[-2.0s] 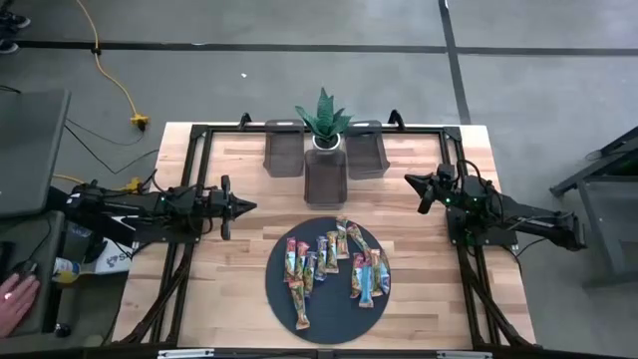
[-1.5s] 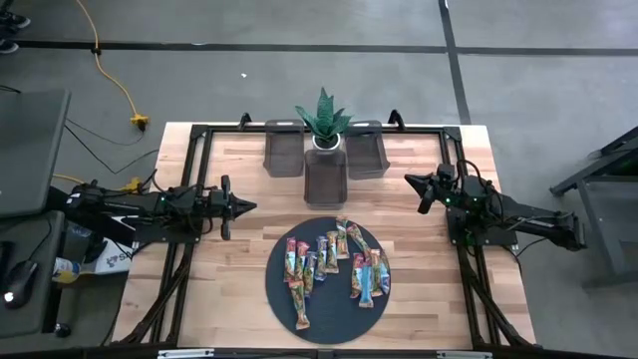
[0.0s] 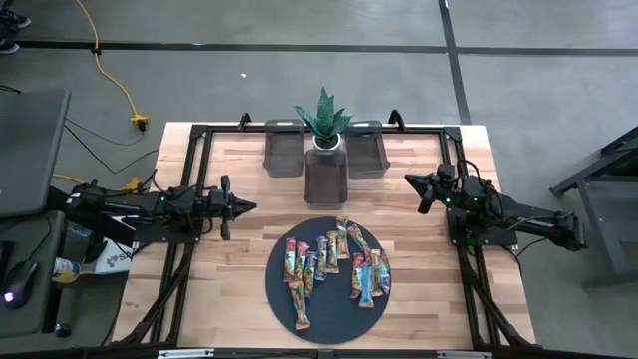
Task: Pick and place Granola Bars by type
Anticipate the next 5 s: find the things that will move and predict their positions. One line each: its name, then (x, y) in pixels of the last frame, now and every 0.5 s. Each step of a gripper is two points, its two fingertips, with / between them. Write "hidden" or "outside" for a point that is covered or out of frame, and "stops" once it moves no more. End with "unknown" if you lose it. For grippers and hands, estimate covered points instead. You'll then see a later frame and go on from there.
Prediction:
right gripper: (405, 176)/(405, 177) (405, 176)/(405, 177) (405, 175)/(405, 177) (405, 174)/(405, 176) (407, 172)/(407, 174) (411, 164)/(411, 168) (409, 166)/(409, 171) (397, 189)/(400, 193) (379, 212)/(385, 218) (361, 236)/(371, 244) (353, 242)/(366, 250)

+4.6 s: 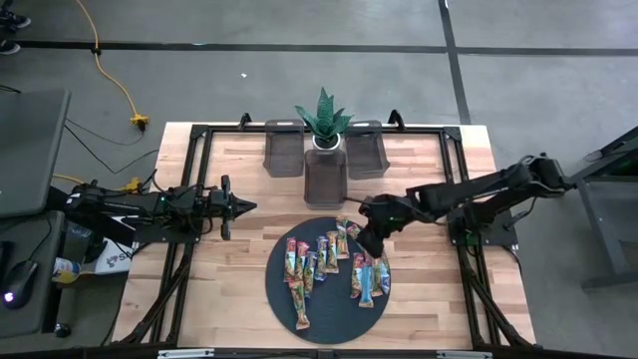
right gripper: (357, 240)/(368, 249) (352, 243)/(365, 251) (348, 245)/(363, 252) (344, 249)/(360, 255) (345, 249)/(361, 254) (346, 249)/(362, 251) (349, 248)/(364, 246) (353, 246)/(364, 244) (355, 245)/(364, 242) stops

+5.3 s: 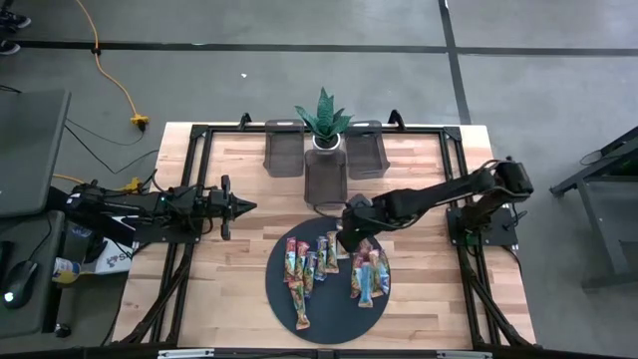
red granola bar: (360, 234) (364, 209) (369, 183) (395, 138) (396, 137) (393, 137) (384, 139) (377, 142) (373, 144) (373, 147) (370, 149)
right gripper: (355, 239)/(364, 236) (360, 213)/(368, 209) (365, 186)/(372, 182) (391, 140)/(399, 137) (391, 138)/(400, 135) (389, 137)/(397, 135) (380, 140)/(388, 137) (373, 143)/(381, 140) (369, 145)/(376, 142) (368, 148)/(376, 145) (365, 149)/(379, 144)

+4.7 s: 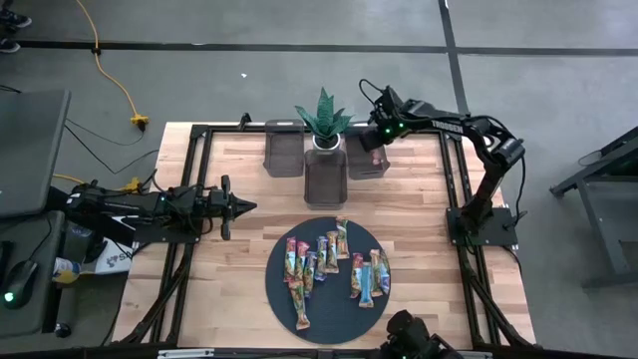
right gripper: (369, 149)/(377, 146) (363, 150)/(381, 144) (368, 153)/(384, 148) (376, 171)/(391, 172) (382, 193)/(396, 198) (376, 232)/(390, 237) (356, 270)/(371, 274) (346, 281)/(362, 284) (345, 278)/(361, 281) stops

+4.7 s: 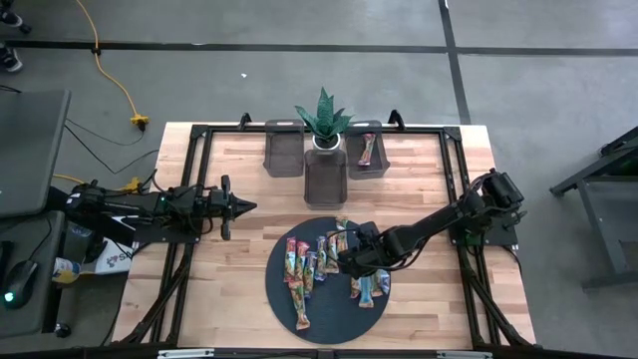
red granola bar: (357, 275) (357, 275) (357, 275) (356, 276) (355, 276) (353, 277) (352, 276) (355, 264) (370, 233) (386, 196) (384, 161)
right gripper: (346, 273)/(363, 276) (347, 275)/(363, 277) (348, 276)/(363, 278) (349, 276)/(362, 278) (350, 275)/(360, 277) (349, 276)/(358, 278) (348, 275)/(357, 277) (352, 263)/(360, 265) (366, 234)/(374, 235) (382, 197)/(390, 198) (380, 162)/(388, 162)

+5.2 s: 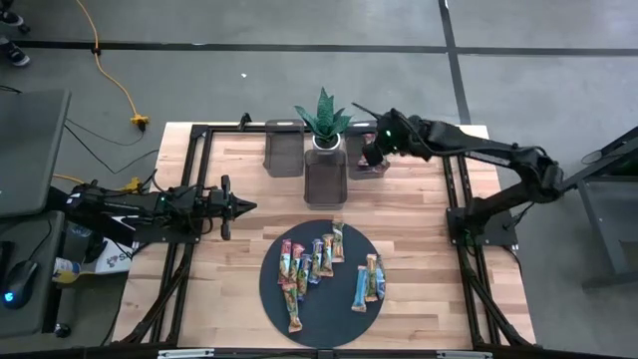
right gripper: (375, 156)/(384, 155) (369, 149)/(378, 148) (367, 150)/(376, 148) (364, 152)/(378, 148) (363, 152)/(379, 147) (370, 164)/(386, 162) (380, 185)/(395, 186) (391, 205)/(405, 211) (379, 231)/(394, 236) (367, 256)/(383, 260) (360, 272)/(376, 275)

